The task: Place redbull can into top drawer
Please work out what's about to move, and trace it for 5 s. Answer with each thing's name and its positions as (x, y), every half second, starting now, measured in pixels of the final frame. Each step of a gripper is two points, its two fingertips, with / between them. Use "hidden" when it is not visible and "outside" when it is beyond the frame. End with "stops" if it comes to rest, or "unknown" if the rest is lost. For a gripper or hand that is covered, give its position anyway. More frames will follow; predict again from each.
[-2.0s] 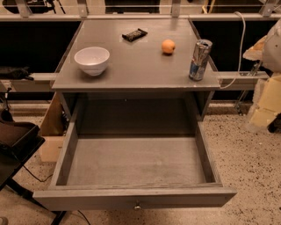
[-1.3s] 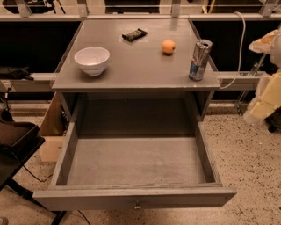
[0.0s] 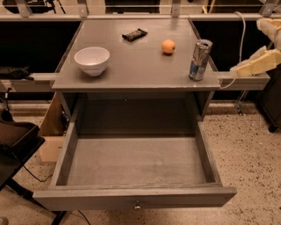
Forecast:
silver and blue Red Bull can: (200, 60) (200, 60) (200, 60) (200, 60) (199, 61) (198, 62) (198, 62) (197, 61) (196, 61) (190, 64) (180, 73)
robot gripper with yellow fingers: (231, 72)/(258, 23) (219, 70)/(243, 29) (206, 69)/(228, 34) (196, 67)/(215, 40) (191, 65)/(208, 45) (187, 64)/(201, 50) (186, 62)/(198, 52) (187, 61)/(197, 52) (185, 61)/(196, 51) (180, 65)/(190, 53) (169, 74)/(181, 61)

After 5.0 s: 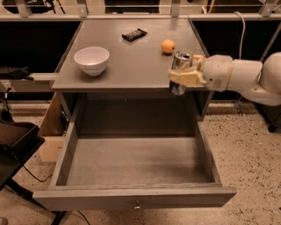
silver and blue Red Bull can: (180, 73) (163, 92) (146, 112) (134, 126) (130, 131) (126, 136) (125, 138) stops
robot gripper with yellow fingers: (169, 74)/(181, 61) (153, 95)/(162, 80) (136, 116)/(143, 100) (124, 131)/(129, 115) (121, 136)/(125, 120) (117, 141)/(122, 125) (116, 142)/(120, 127) (116, 144)/(120, 126) (115, 147)/(120, 126) (117, 152)/(120, 122) (119, 157)/(120, 119)

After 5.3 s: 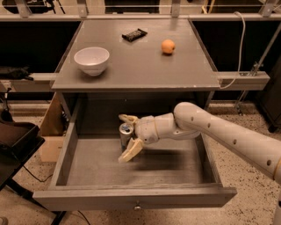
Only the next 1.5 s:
robot gripper with yellow fingers: (120, 160)/(119, 116) (128, 165)/(121, 114) (135, 160)/(123, 104) (139, 154)/(124, 95)

